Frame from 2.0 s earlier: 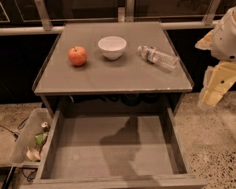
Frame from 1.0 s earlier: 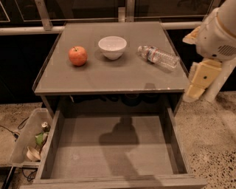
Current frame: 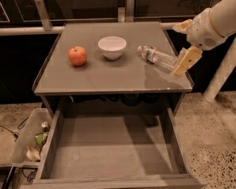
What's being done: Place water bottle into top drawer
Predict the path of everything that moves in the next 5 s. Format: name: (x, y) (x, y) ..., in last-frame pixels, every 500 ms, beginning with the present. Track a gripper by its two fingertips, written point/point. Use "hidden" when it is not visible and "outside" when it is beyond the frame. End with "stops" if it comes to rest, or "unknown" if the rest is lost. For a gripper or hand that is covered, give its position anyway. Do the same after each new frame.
robot gripper: (174, 76)/(173, 28) (170, 71)/(171, 25) (168, 69)/(172, 22) (164, 65)/(173, 23) (160, 63)/(171, 27) (157, 63)/(169, 32) (155, 66)/(167, 37) (155, 68)/(166, 41) (154, 68)/(163, 45) (155, 64)/(160, 51) (156, 63)/(160, 51)

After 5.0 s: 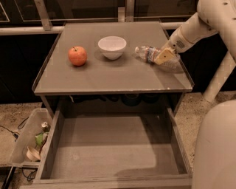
clear plastic water bottle: (158, 56) (162, 57) (169, 59) (176, 63) (179, 75) (176, 95) (164, 118) (158, 123) (153, 127) (142, 138) (133, 146)
robot gripper: (156, 63)/(160, 51) (160, 64)/(163, 51) (167, 65)/(171, 51) (174, 72)/(178, 54) (178, 86)/(183, 65) (172, 104)/(179, 85) (162, 126)/(167, 109) (156, 131)/(160, 115) (152, 135)/(155, 118) (141, 145)/(143, 129) (133, 154)/(135, 138)

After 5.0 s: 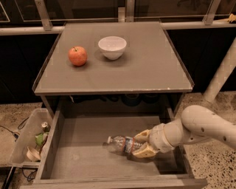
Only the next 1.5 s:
clear plastic water bottle: (133, 146) (130, 145) (127, 145) (126, 144)
robot gripper: (133, 154)/(135, 138) (130, 153)/(132, 137) (127, 152)/(129, 137) (125, 152)/(127, 137)

